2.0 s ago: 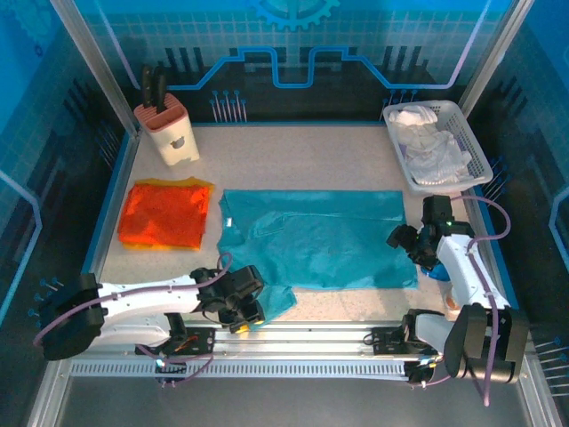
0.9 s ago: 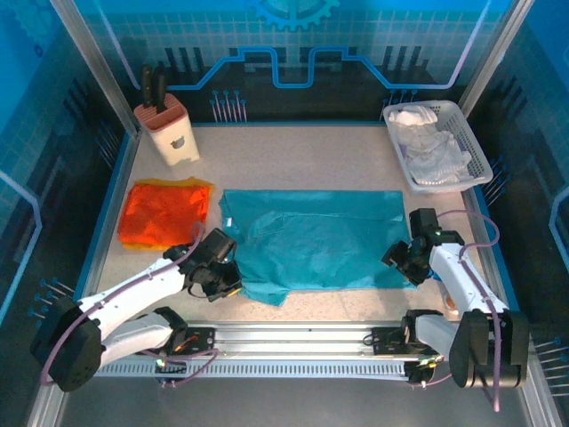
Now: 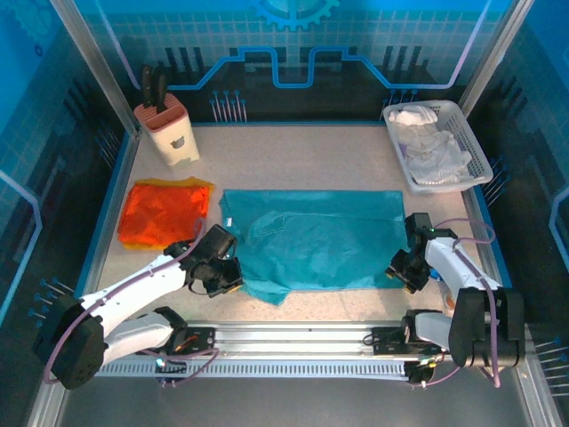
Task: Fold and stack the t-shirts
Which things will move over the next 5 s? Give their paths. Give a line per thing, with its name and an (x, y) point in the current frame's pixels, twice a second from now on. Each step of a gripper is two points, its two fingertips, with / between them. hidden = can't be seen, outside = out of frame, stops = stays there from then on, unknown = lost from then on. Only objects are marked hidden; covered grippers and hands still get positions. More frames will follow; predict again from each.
teal t-shirt: (314, 241) (313, 241) (312, 232) (312, 225) (313, 222) stops
robot's left gripper: (238, 285)/(239, 285) (239, 282)/(239, 282) (240, 257)/(240, 257) (238, 229)/(238, 229) (242, 212)/(242, 212) (247, 194)/(248, 194) (245, 198)/(246, 198) (232, 208)/(243, 204) (245, 218)/(258, 212) (262, 227)/(276, 219) (275, 201)/(289, 194)
robot's right gripper: (392, 277)/(404, 287) (391, 281)/(396, 285) (391, 265)/(392, 265) (387, 235)/(388, 235) (386, 228)/(386, 228) (376, 207)/(395, 220) (378, 200)/(403, 216) (368, 209)/(393, 223) (364, 212)/(387, 226) (366, 204)/(389, 217) (367, 204)/(390, 217)

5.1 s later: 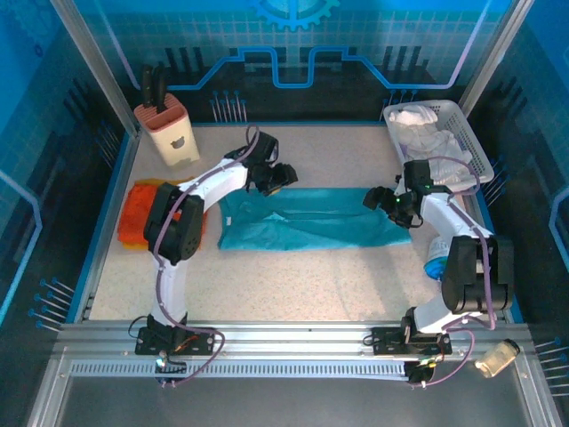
robot's left gripper: (279, 189)/(293, 182) (265, 200)/(279, 198) (269, 212)/(281, 211) (268, 216)/(279, 215) (273, 214)/(275, 214) (282, 191)/(283, 192) (262, 201)/(273, 206) (236, 237)/(248, 238) (231, 242)/(241, 240) (237, 221)/(249, 219) (259, 237)/(270, 236)
robot's right gripper: (368, 205)/(390, 218) (366, 211)/(388, 224) (366, 211)/(387, 225) (365, 214)/(386, 227) (365, 213)/(386, 226) (366, 213)/(386, 226) (365, 215)/(386, 228) (360, 223)/(380, 237) (369, 225)/(387, 242) (363, 205)/(382, 218) (342, 201)/(361, 208)

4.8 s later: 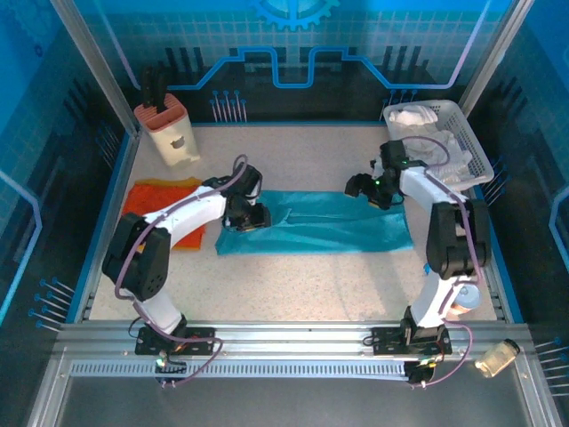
teal t-shirt: (313, 222) (316, 220) (313, 227) (310, 234) (308, 238) (308, 238) (310, 234) (318, 219) stops
robot's left gripper: (254, 227)/(266, 225) (260, 232)/(270, 231) (271, 203)/(280, 203) (287, 196)/(296, 196) (270, 179)/(283, 180) (248, 217)/(265, 218) (232, 243)/(251, 243) (242, 260)/(260, 258) (262, 277)/(279, 275) (279, 289)/(293, 287) (285, 294)/(295, 292)
robot's right gripper: (349, 194)/(368, 203) (340, 206)/(359, 212) (311, 232)/(329, 241) (276, 251)/(292, 266) (301, 212)/(325, 223) (296, 192)/(319, 194) (295, 195)/(317, 196) (307, 167)/(328, 174) (309, 168)/(337, 173) (326, 200)/(355, 205) (343, 238)/(365, 243)

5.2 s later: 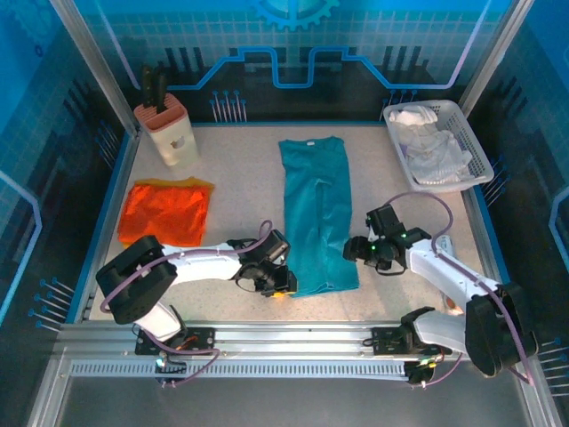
teal t-shirt: (318, 217) (318, 217) (318, 217) (316, 217) (314, 216) (312, 209) (311, 200) (311, 196) (311, 193) stops
robot's left gripper: (285, 293)/(294, 292) (290, 290)/(300, 289) (294, 288)/(300, 287) (293, 293)/(294, 293) (290, 290)/(291, 290) (291, 257)/(291, 257) (286, 226)/(286, 226) (285, 215)/(285, 215) (287, 205)/(289, 205) (262, 190)/(274, 185) (290, 212)/(299, 208)
robot's right gripper: (348, 254)/(367, 260) (354, 281)/(366, 286) (349, 281)/(357, 285) (357, 291)/(357, 291) (357, 284)/(358, 284) (350, 248)/(351, 248) (343, 213)/(344, 213) (336, 205)/(337, 205) (335, 199)/(336, 199) (329, 183)/(349, 193) (315, 201)/(333, 212)

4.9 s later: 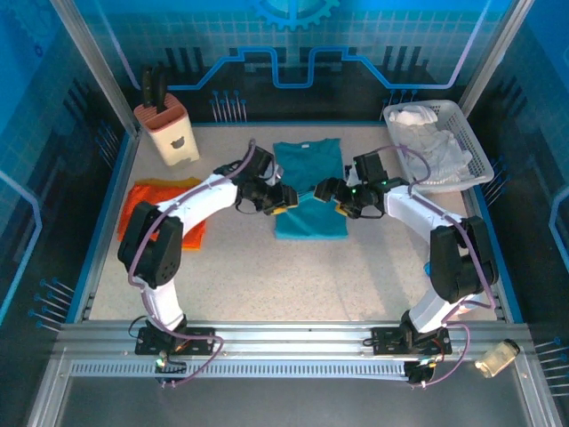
teal t-shirt: (310, 189) (309, 188) (307, 187) (306, 187) (306, 187) (303, 196) (298, 210) (293, 217) stops
robot's left gripper: (285, 208)/(295, 204) (295, 205)/(303, 200) (287, 193)/(294, 187) (287, 208)/(296, 201) (290, 224)/(298, 218) (286, 234)/(293, 229) (284, 256)/(292, 253) (269, 262)/(282, 258) (247, 273)/(259, 267) (251, 275)/(262, 269) (257, 273)/(264, 269)
robot's right gripper: (317, 196)/(335, 208) (312, 220)/(329, 232) (308, 221)/(323, 231) (307, 216)/(326, 227) (307, 217)/(326, 227) (307, 225)/(325, 235) (313, 244)/(331, 254) (329, 245)/(348, 255) (326, 258)/(341, 264) (320, 262)/(334, 267) (321, 262)/(333, 266)

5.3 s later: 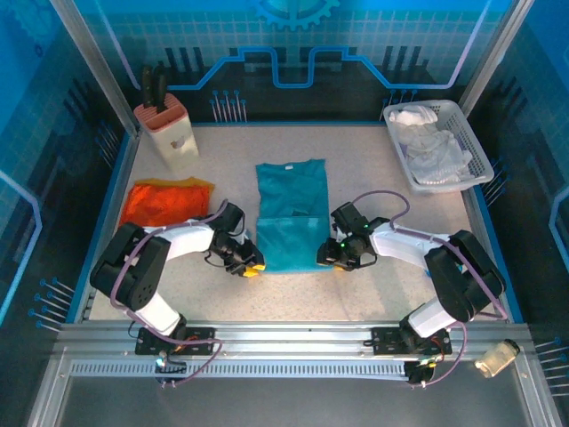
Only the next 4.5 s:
teal t-shirt: (293, 217) (293, 215) (294, 213) (297, 223) (299, 231) (300, 233) (302, 233) (302, 225) (303, 216) (304, 208)
robot's left gripper: (259, 272)/(264, 268) (264, 268)/(265, 267) (266, 262)/(266, 262) (268, 265)/(269, 265) (269, 279)/(269, 278) (269, 285)/(269, 285) (270, 288)/(271, 287) (277, 274)/(277, 274) (279, 240)/(280, 240) (280, 218)/(280, 218)
robot's right gripper: (320, 262)/(332, 266) (321, 263)/(328, 265) (322, 262)/(322, 262) (326, 264)/(326, 264) (336, 271)/(337, 271) (338, 279)/(339, 279) (339, 285)/(340, 285) (337, 272)/(337, 273) (337, 242)/(338, 242) (337, 216)/(337, 217)

